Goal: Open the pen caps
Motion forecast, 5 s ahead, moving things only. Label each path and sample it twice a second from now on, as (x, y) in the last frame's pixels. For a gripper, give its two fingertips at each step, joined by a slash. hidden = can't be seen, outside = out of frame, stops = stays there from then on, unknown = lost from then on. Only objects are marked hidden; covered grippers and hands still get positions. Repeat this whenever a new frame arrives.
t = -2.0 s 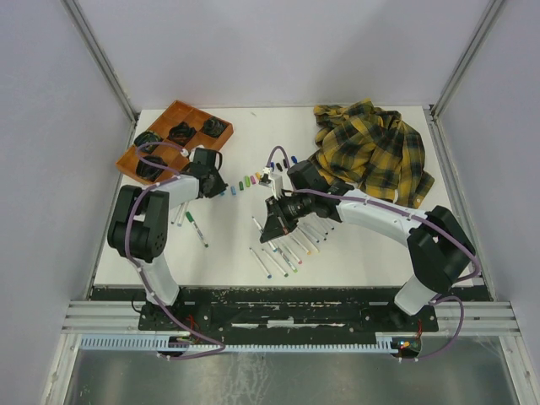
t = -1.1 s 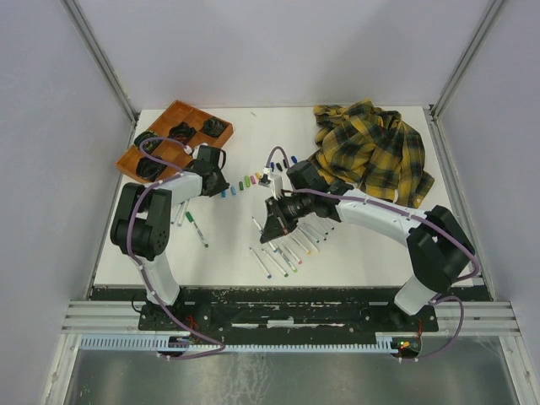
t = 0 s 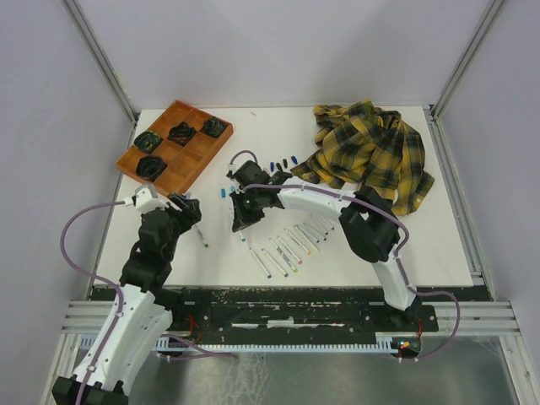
white pen with green end: (198, 231) (198, 231) (198, 231) (198, 231) (198, 231) (198, 231) (198, 231) (199, 231) (199, 231) (211, 213) (227, 202)
robot's left gripper: (180, 210)/(196, 201) (181, 223)/(196, 212) (180, 225)/(195, 213) (181, 226)/(195, 214) (185, 231)/(199, 220) (190, 234)/(200, 226) (195, 231)/(200, 228) (196, 230)/(199, 228) (198, 230)/(199, 230) (212, 211)/(212, 211) (223, 196)/(223, 196)
robot's right gripper: (237, 229)/(237, 229) (231, 226)/(232, 226) (229, 223)/(234, 222) (228, 224)/(234, 222) (230, 209)/(236, 205) (272, 219)/(276, 208) (279, 223)/(282, 212) (277, 225)/(280, 213) (276, 226)/(279, 214) (269, 231)/(271, 223) (261, 213)/(262, 208)

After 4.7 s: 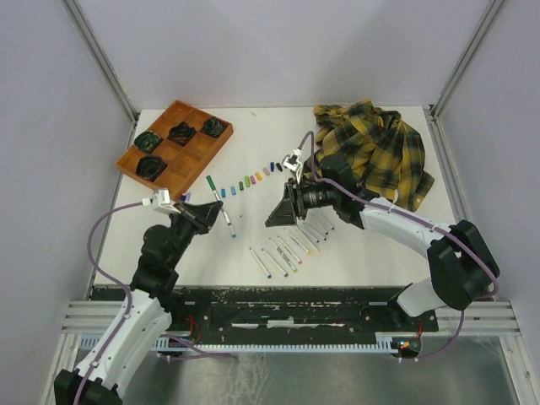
white pen with green end: (221, 203) (232, 200) (252, 204) (256, 204) (257, 206) (259, 209) (262, 212) (263, 214) (263, 216) (262, 218) (262, 222)
green pen cap: (210, 182) (221, 177) (244, 181) (249, 180) (249, 181) hidden hidden hidden hidden hidden hidden
robot's left gripper: (220, 202)/(220, 202) (232, 198)/(232, 198) (252, 203)/(252, 203) (257, 202)/(257, 202) (256, 201)/(259, 204) (244, 184)/(254, 182) (254, 188)/(256, 187) (257, 188)/(259, 188) (265, 190)/(267, 189) (249, 176)/(250, 176) (217, 141)/(219, 140)
robot's right gripper: (266, 223)/(269, 218) (261, 212)/(261, 205) (258, 217)/(257, 209) (255, 222)/(255, 218) (255, 221)/(255, 221) (257, 222)/(257, 222) (264, 225)/(264, 225) (263, 227)/(264, 224) (260, 222)/(261, 221) (256, 220)/(256, 220) (259, 229)/(259, 229)

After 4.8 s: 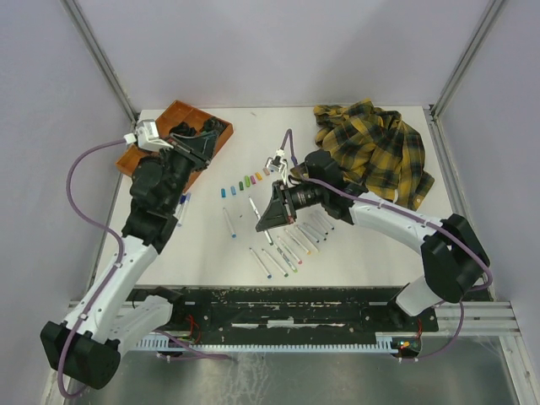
white pen with green end: (261, 221) (264, 224) (266, 225) (267, 225) (267, 225) (267, 225) (267, 225) (267, 225) (255, 232) (235, 226) (224, 227)
robot's left gripper: (215, 133)/(217, 132) (218, 182)/(220, 181) (211, 194)/(213, 193) (211, 193)/(213, 193) (211, 194)/(214, 194) (210, 194)/(214, 193) (206, 191)/(214, 189) (198, 196)/(211, 190) (188, 193)/(204, 186) (173, 202)/(189, 194) (166, 206)/(182, 199)
robot's right gripper: (257, 227)/(257, 227) (262, 230)/(262, 230) (263, 231)/(263, 231) (264, 231)/(264, 231) (264, 231)/(264, 231) (264, 230)/(264, 230) (264, 230)/(264, 230) (264, 231)/(264, 231) (254, 239)/(254, 239) (232, 231)/(232, 231) (219, 228)/(219, 228)

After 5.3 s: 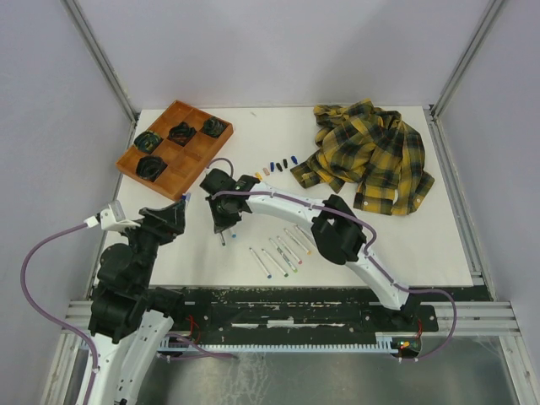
robot's left gripper: (165, 207)/(182, 200) (166, 208)/(183, 201) (167, 209)/(183, 202) (167, 210)/(183, 202) (169, 210)/(186, 203) (185, 212)/(202, 204) (183, 214)/(202, 206) (172, 210)/(186, 204) (181, 211)/(188, 209) (187, 213)/(192, 211) (191, 209)/(192, 209)
robot's right gripper: (219, 229)/(220, 229) (221, 229)/(223, 229) (220, 229)/(225, 228) (219, 230)/(224, 229) (214, 224)/(220, 222) (236, 221)/(240, 220) (280, 200)/(282, 197) (289, 204)/(290, 200) stops

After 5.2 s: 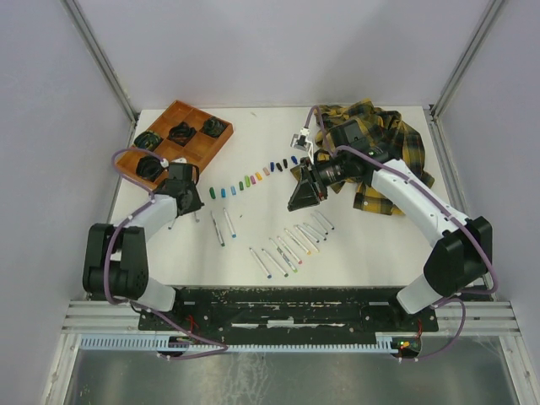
white pen with lavender end: (193, 207) (220, 196) (257, 195) (263, 195) (265, 195) (265, 195) (266, 197) (267, 199) stops
lavender pen cap: hidden (217, 177) (250, 173) (255, 173) (257, 173) (256, 173) (254, 175) (254, 177) stops
robot's left gripper: (194, 206)/(195, 206) (226, 193)/(227, 193) (257, 194)/(258, 194) (264, 193)/(264, 193) (266, 193)/(267, 194) (266, 193)/(266, 193) (260, 189)/(266, 194) (269, 190)/(270, 190) (271, 191)/(271, 191) (271, 189)/(272, 189) (256, 180)/(261, 183)
robot's right gripper: (289, 207)/(289, 204) (286, 209)/(287, 206) (277, 197)/(278, 194) (272, 203)/(271, 197) (266, 214)/(265, 210) (265, 213)/(265, 213) stops

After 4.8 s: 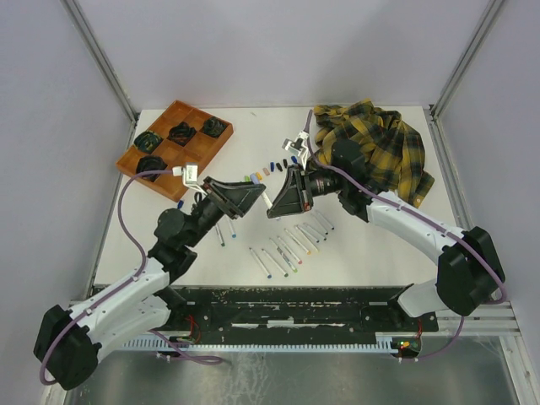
white pen with lavender end: (268, 202) (268, 202) (263, 197) (261, 200) (264, 210) (265, 216) (265, 216) (263, 217) (248, 221) (221, 226) (207, 231)
lavender pen cap: (255, 180) hidden hidden hidden hidden hidden hidden (200, 197) (200, 197) hidden hidden
robot's left gripper: (258, 181)/(263, 184) (258, 178)/(260, 180) (256, 176)/(256, 176) (204, 115)/(204, 115) (204, 190)/(204, 190) (194, 196)/(194, 196) (197, 196)/(200, 195) (195, 196)/(202, 193) (168, 177)/(183, 170) (135, 198)/(154, 191) (139, 211)/(157, 202)
robot's right gripper: (268, 214)/(267, 213) (269, 216)/(268, 215) (268, 215)/(267, 214) (262, 225)/(262, 223) (267, 227)/(267, 225) (268, 228)/(268, 226) (268, 227)/(268, 226) (267, 227)/(268, 226) (255, 234)/(257, 232) (220, 241)/(222, 239) (210, 240)/(213, 239)

